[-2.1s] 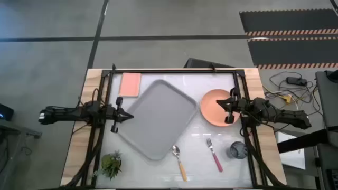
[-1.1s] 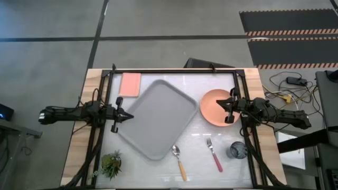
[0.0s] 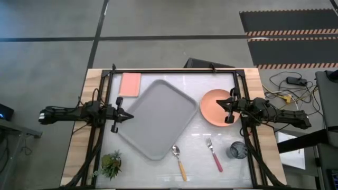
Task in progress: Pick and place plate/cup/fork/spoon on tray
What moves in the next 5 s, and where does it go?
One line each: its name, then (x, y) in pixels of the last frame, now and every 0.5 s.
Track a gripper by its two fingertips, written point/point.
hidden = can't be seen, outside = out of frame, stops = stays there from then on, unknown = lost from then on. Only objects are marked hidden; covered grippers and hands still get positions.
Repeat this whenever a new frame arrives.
robot's left gripper: (133, 117)/(133, 117) (133, 117)/(133, 117) (133, 116)/(133, 116) (124, 110)/(124, 110) (126, 107)/(126, 107) (130, 109)/(130, 109) stops
robot's right gripper: (214, 102)/(214, 102) (214, 102)/(214, 102) (214, 102)/(214, 102) (214, 100)/(214, 100) (208, 98)/(208, 98) (199, 104)/(199, 104) (210, 110)/(210, 110) (209, 113)/(209, 113) (203, 112)/(203, 112) (201, 119)/(205, 115) (202, 119)/(205, 116)

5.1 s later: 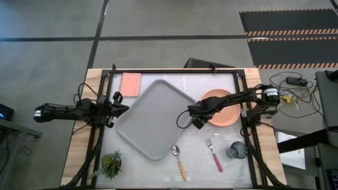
orange plate: (221, 108) (222, 105) (216, 96) (200, 90) (183, 90) (173, 94) (167, 98) (166, 101) (166, 105) stops
robot's right gripper: (203, 118)/(204, 117) (207, 117)/(207, 117) (204, 107)/(204, 107) (188, 104)/(188, 104) (179, 108)/(179, 108) (172, 112)/(172, 112) (170, 116)/(170, 116) (170, 119)/(170, 119) (170, 122)/(170, 122) stops

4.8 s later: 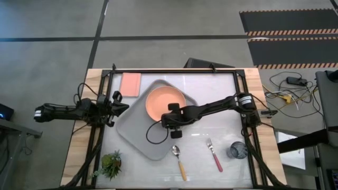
fork with pink handle: (214, 155) (214, 155) (214, 155) (214, 155) (214, 155) (214, 155) (214, 155) (214, 155) (215, 153) (213, 153) (205, 151)
robot's right gripper: (169, 123)/(169, 119) (169, 133)/(170, 130) (181, 151)/(182, 149) (192, 150)/(193, 148) (200, 149)/(204, 144) (208, 148)/(211, 143) (210, 153)/(213, 148) (210, 154)/(213, 149) (210, 152)/(210, 151) (208, 152)/(208, 152) (200, 149)/(200, 149)

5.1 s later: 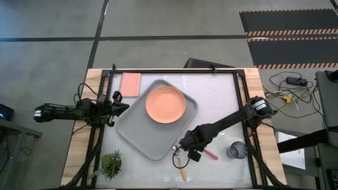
fork with pink handle: (203, 150) (187, 139) (171, 132) (159, 127) (154, 127) (152, 129) (150, 133) (147, 138) stops
robot's left gripper: (129, 106)/(129, 106) (129, 106)/(129, 106) (129, 106)/(129, 106) (129, 106)/(129, 106) (129, 106)/(129, 106) (129, 106)/(129, 106) (129, 106)/(129, 106) (129, 106)/(129, 106) (132, 107)/(132, 107) (143, 109)/(143, 109) (150, 116)/(150, 116)
robot's right gripper: (198, 148)/(198, 147) (183, 136)/(183, 136) (163, 128)/(163, 128) (157, 126)/(157, 125) (150, 126)/(150, 126) (150, 127)/(150, 127) (150, 126)/(150, 126) (148, 126)/(148, 126) (155, 126)/(155, 126) (165, 124)/(165, 124) (176, 122)/(176, 122)

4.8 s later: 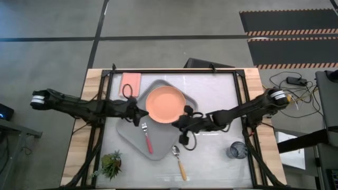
fork with pink handle: (147, 138) (147, 138) (147, 138) (147, 138) (147, 138) (147, 137) (149, 135) (165, 129) (168, 130) (168, 131) (167, 133)
robot's left gripper: (148, 112)/(148, 112) (149, 126)/(149, 126) (146, 139)/(146, 139) (146, 139)/(148, 139) (146, 134)/(152, 135) (146, 134)/(150, 135) (150, 131)/(150, 131) (168, 125)/(168, 125) (172, 135)/(172, 136) (170, 140)/(169, 140) (168, 133)/(168, 134)
robot's right gripper: (171, 124)/(171, 124) (180, 123)/(180, 123) (182, 124)/(182, 124) (183, 123)/(183, 123) (184, 123)/(184, 123) (184, 123)/(184, 123) (184, 123)/(184, 123) (184, 123)/(184, 123) (182, 131)/(182, 131) (180, 136)/(179, 131) (168, 143)/(166, 136)

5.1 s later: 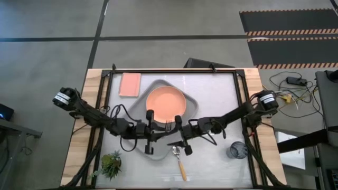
fork with pink handle: (167, 134) (167, 134) (167, 134) (168, 132) (169, 126) (167, 125) (160, 127) (158, 129) stops
robot's left gripper: (168, 130)/(168, 131) (168, 130)/(168, 131) (169, 131)/(169, 132) (167, 129)/(167, 133) (152, 119)/(152, 126) (134, 104)/(135, 110) (132, 102)/(132, 108) (132, 103)/(132, 108) stops
robot's right gripper: (166, 144)/(164, 136) (161, 142)/(159, 135) (159, 138)/(159, 138) (162, 134)/(162, 134) (167, 125)/(167, 125) (169, 130)/(169, 130) (162, 129)/(163, 129) (163, 132)/(163, 131) (165, 132)/(165, 131) (162, 133)/(164, 130) (162, 139)/(163, 136)

